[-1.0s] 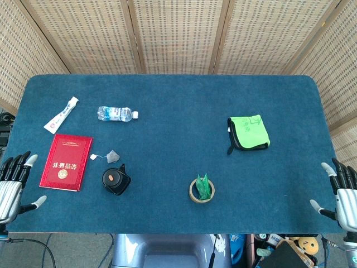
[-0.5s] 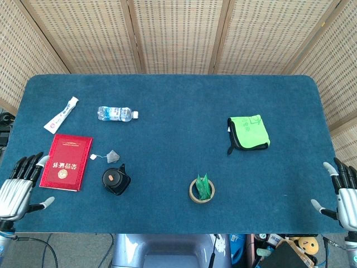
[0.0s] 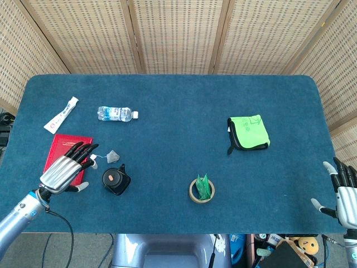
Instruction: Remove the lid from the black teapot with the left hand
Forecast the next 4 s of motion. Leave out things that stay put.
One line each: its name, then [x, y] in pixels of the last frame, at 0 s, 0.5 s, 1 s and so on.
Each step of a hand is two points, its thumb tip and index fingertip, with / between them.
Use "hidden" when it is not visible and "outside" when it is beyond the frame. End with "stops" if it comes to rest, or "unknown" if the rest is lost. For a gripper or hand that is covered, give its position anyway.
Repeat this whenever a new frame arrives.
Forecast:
black teapot lid: [111, 178] [111, 178] [111, 178] [111, 178] [111, 178] [109, 176] [101, 173] [90, 179] [92, 180]
left robot hand: [88, 183]/[95, 167] [100, 181]/[108, 170] [102, 182]/[107, 173] [105, 181]/[110, 174] [107, 181]/[112, 175] [107, 178]/[110, 173] [99, 175]/[102, 170] [86, 181]/[89, 172] [80, 176]/[84, 149]

